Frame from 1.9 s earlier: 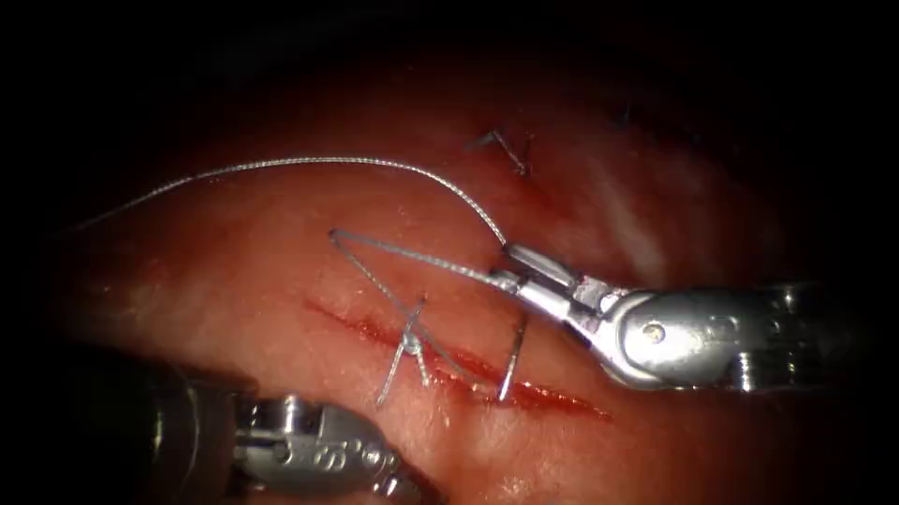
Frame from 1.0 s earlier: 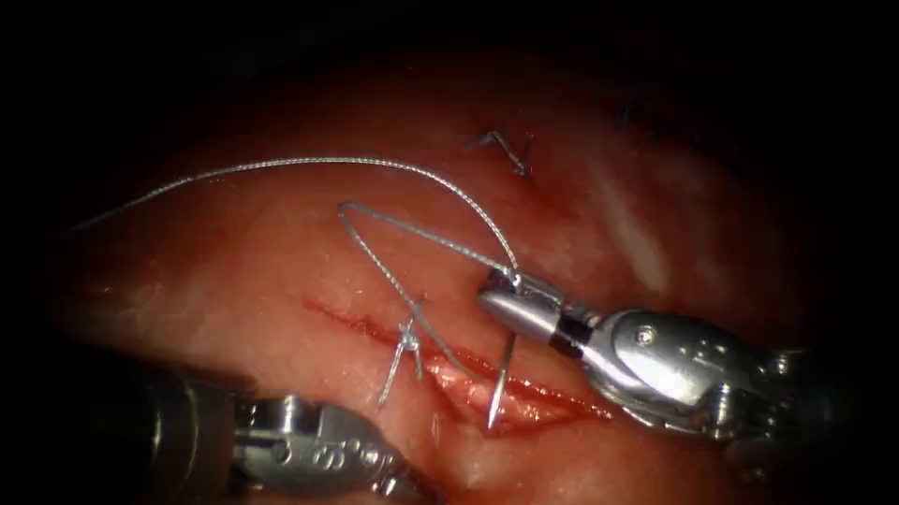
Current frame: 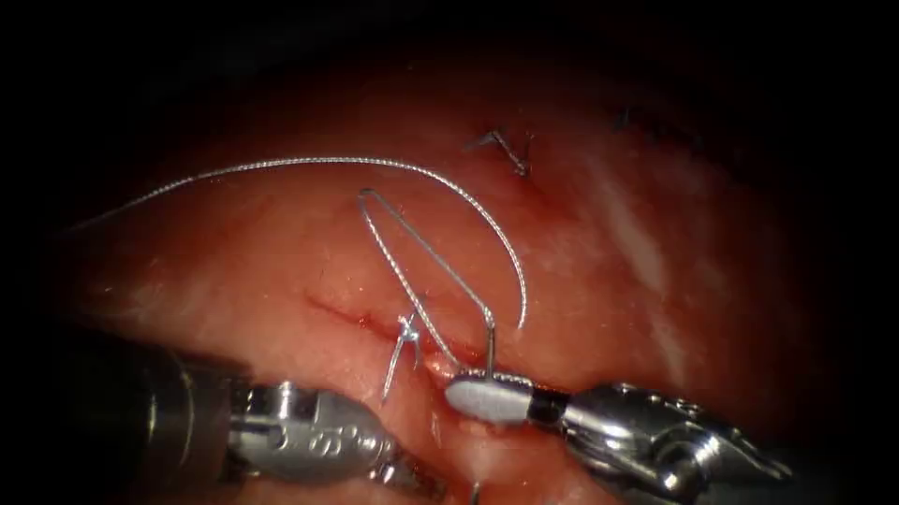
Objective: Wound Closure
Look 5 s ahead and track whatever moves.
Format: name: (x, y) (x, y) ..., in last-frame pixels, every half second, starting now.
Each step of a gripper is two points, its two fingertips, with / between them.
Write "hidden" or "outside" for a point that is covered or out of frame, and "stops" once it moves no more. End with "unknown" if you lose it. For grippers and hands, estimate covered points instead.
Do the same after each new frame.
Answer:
curved suture needle: (486, 414) (493, 390) (507, 364) (508, 358) (485, 397) (478, 414) (455, 351) (407, 254) (358, 157) (285, 78) (245, 89)
gray braided suture thread: (361, 234) (368, 233) (369, 231) (369, 231) (365, 241) (368, 252) (358, 245) (363, 239) (367, 233) (366, 226) (360, 231)
left gripper: (447, 488)/(438, 503) (435, 483)/(428, 495) (497, 436)/(467, 491) (525, 413)/(506, 477) (514, 433)/(507, 457) (506, 442)/(490, 464) (480, 361)/(461, 386) (433, 271)/(417, 304) (385, 182)/(374, 221) (305, 104)/(298, 144) (258, 115)/(248, 155)
right gripper: (458, 377)/(448, 394) (523, 278)/(494, 349) (568, 267)/(540, 343) (571, 282)/(543, 361) (572, 304)/(542, 383) (566, 313)/(537, 394) (570, 310)/(544, 391) (528, 339)/(498, 422) (485, 369)/(453, 453) (468, 390)/(445, 451) (457, 438)/(446, 463)

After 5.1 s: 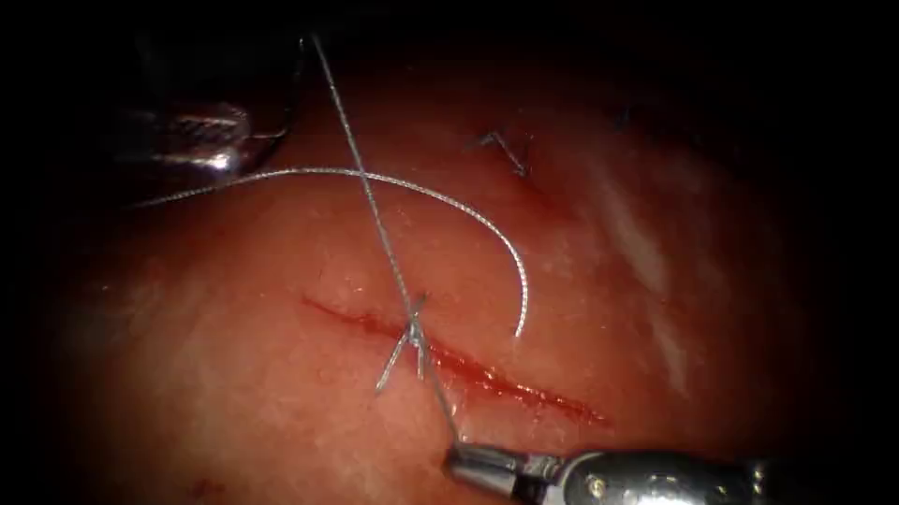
curved suture needle: (239, 95) (242, 184) (246, 274) (214, 247) (210, 250) (214, 279) (199, 292) (181, 279) (193, 282) (206, 286) (207, 294)
gray braided suture thread: (358, 233) (355, 251) (351, 269) (349, 256) (348, 254) (359, 265) (362, 277) (370, 281) (390, 281) (410, 281) (420, 285)
left gripper: (250, 122)/(240, 161) (256, 220)/(247, 262) (261, 317)/(253, 362) (231, 281)/(222, 320) (226, 285)/(219, 326) (229, 325)/(220, 366) (207, 346)/(198, 388) (182, 329)/(171, 369) (195, 335)/(184, 375) (207, 341)/(197, 382) (199, 357)/(187, 398)
right gripper: (455, 449)/(447, 467) outside outside (499, 398)/(461, 503) (467, 406)/(454, 439) (473, 438)/(466, 452) outside outside outside outside (520, 494)/(513, 503)

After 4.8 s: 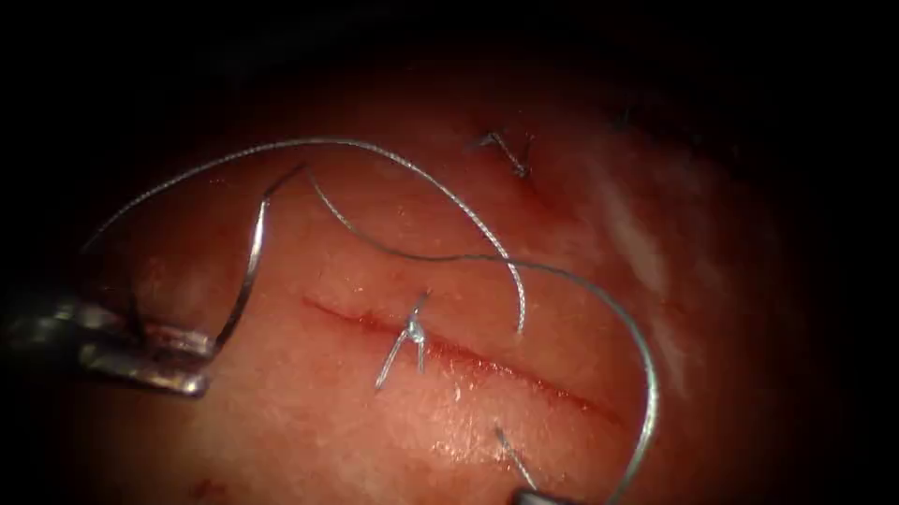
curved suture needle: (214, 288) (198, 303) (188, 316) (204, 319) (219, 322) (225, 323) (228, 325) (225, 324) (227, 320) (230, 316) (231, 309)
gray braided suture thread: (421, 281) (418, 292) (415, 301) (421, 301) (426, 300) (433, 302) (435, 302) (452, 320) (454, 313) (455, 307) (457, 303)
left gripper: (215, 345)/(205, 386) (175, 375)/(160, 416) (147, 400)/(128, 442) (165, 407)/(147, 450) (184, 415)/(166, 458) (191, 418)/(176, 462) (191, 419)/(177, 463) (188, 417)/(173, 460) (192, 411)/(176, 454) (195, 405)/(180, 448) (199, 394)/(183, 437)
right gripper: (520, 494)/(513, 503) outside outside outside (487, 384)/(442, 483) (480, 445)/(472, 463) outside outside outside outside (753, 288)/(715, 380)

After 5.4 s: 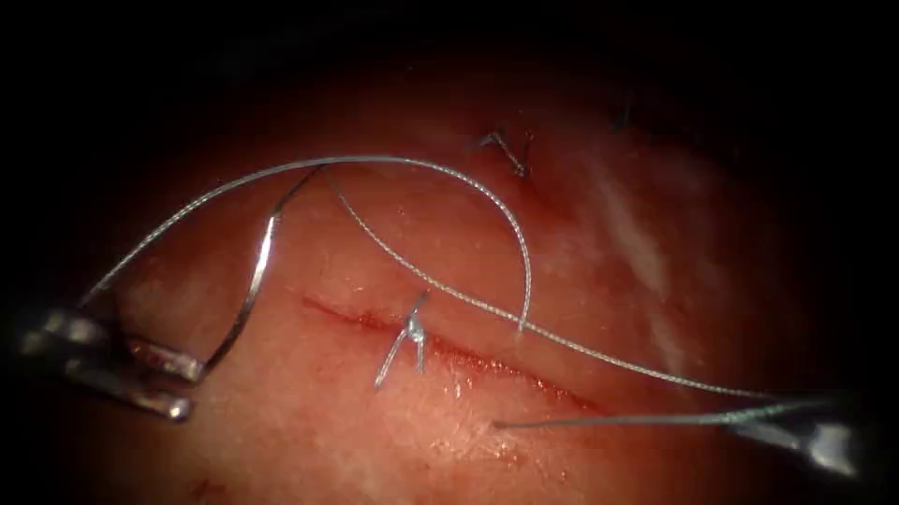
curved suture needle: (228, 292) (230, 296) (240, 302) (243, 308) (243, 310) (248, 311) (254, 306) (260, 300) (264, 296) stops
gray braided suture thread: (457, 307) (457, 309) (452, 306) (451, 307) (449, 310) (462, 308) (492, 298) (523, 289) (541, 284) stops
left gripper: (202, 370)/(187, 411) (207, 376)/(194, 417) (219, 389)/(205, 429) (221, 398)/(207, 440) (221, 402)/(208, 444) (227, 402)/(214, 444) (236, 394)/(224, 435) (246, 386)/(233, 426) (251, 381)/(239, 420) stops
right gripper: (751, 390)/(728, 426) outside (548, 267)/(524, 421) (487, 337)/(482, 457) (489, 409)/(492, 481) (510, 440)/(513, 459) outside outside outside outside (567, 399)/(564, 494)

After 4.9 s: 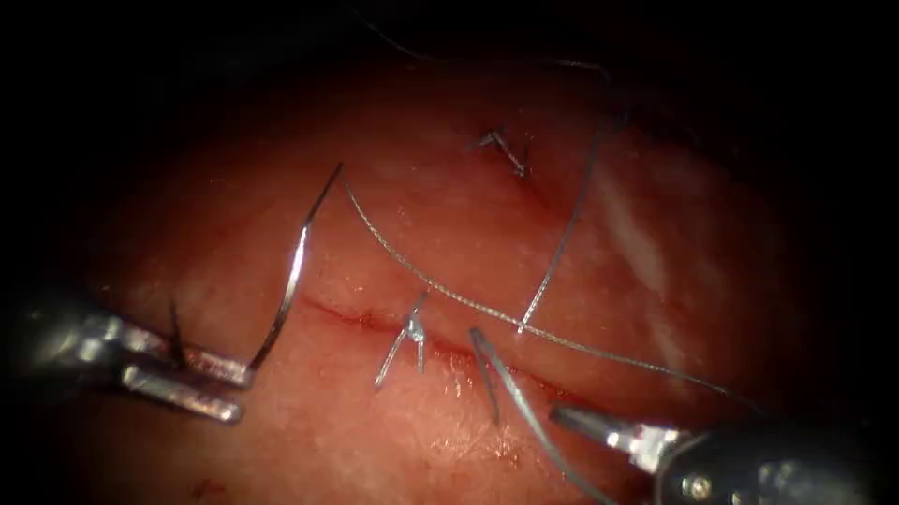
curved suture needle: (264, 292) (269, 294) (273, 297) (281, 277) (284, 260) (287, 262) (288, 264) stops
gray braided suture thread: (541, 288) (541, 289) (542, 291) (542, 291) (539, 288) (538, 290) (534, 302) (534, 302) (534, 302) (544, 309) (557, 317)
left gripper: (251, 376)/(240, 414) (257, 378)/(245, 416) (262, 380)/(250, 419) (280, 357)/(271, 396) (291, 337)/(284, 376) (296, 341)/(291, 380) (298, 344)/(294, 383) (299, 346)/(295, 385) stops
right gripper: (552, 414)/(548, 503) (627, 341)/(627, 451) (703, 268)/(706, 398) (571, 353)/(560, 459) (479, 394)/(471, 439) (482, 454)/(479, 471) outside (532, 372)/(506, 476) (474, 407)/(465, 441) outside outside

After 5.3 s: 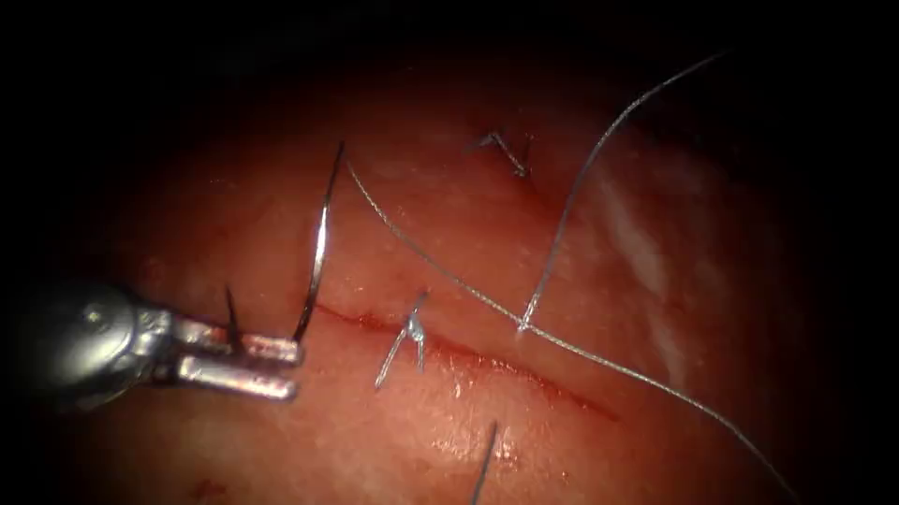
curved suture needle: (292, 271) (292, 271) (292, 271) (286, 265) (287, 265) (313, 258) (548, 136) (688, 63) hidden hidden (520, 133)
gray braided suture thread: (565, 323) (565, 323) (565, 323) (566, 334) (564, 344) (564, 346) (602, 345) (635, 341) (646, 334) (637, 327) (632, 323)
left gripper: (302, 352)/(296, 391) (302, 352)/(296, 391) (302, 352)/(296, 390) (296, 344)/(290, 383) (297, 344)/(292, 383) (325, 338)/(320, 378) (573, 210)/(568, 256) (768, 101)/(759, 148) (776, 75)/(764, 114) (625, 131)/(616, 159) (535, 164)/(527, 185)

